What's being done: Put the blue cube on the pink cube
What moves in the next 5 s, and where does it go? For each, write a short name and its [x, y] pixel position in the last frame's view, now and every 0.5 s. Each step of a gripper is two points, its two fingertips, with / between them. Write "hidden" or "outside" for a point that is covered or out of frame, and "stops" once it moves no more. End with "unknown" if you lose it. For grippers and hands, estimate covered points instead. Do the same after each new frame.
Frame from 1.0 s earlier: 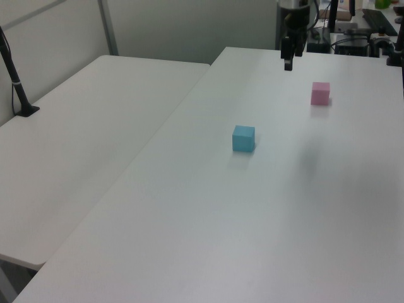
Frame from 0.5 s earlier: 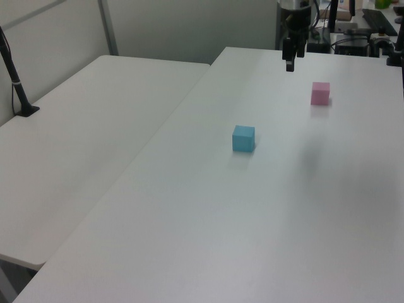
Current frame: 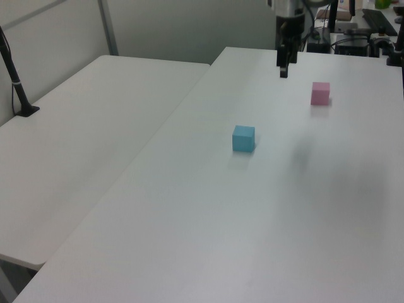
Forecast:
blue cube: [244, 139] [244, 139] [244, 139] [243, 138] [243, 132] [267, 93] [303, 77] [318, 72] [320, 75] stops
gripper: [294, 63]/[285, 77] [268, 100]/[261, 114] [254, 125]/[249, 140] [251, 134]/[245, 147] [249, 131]/[245, 141] [277, 85]/[273, 94] [317, 68]/[316, 75] [327, 72]/[327, 78] [326, 67]/[326, 78] [327, 42]/[327, 52] [307, 39]/[300, 51]

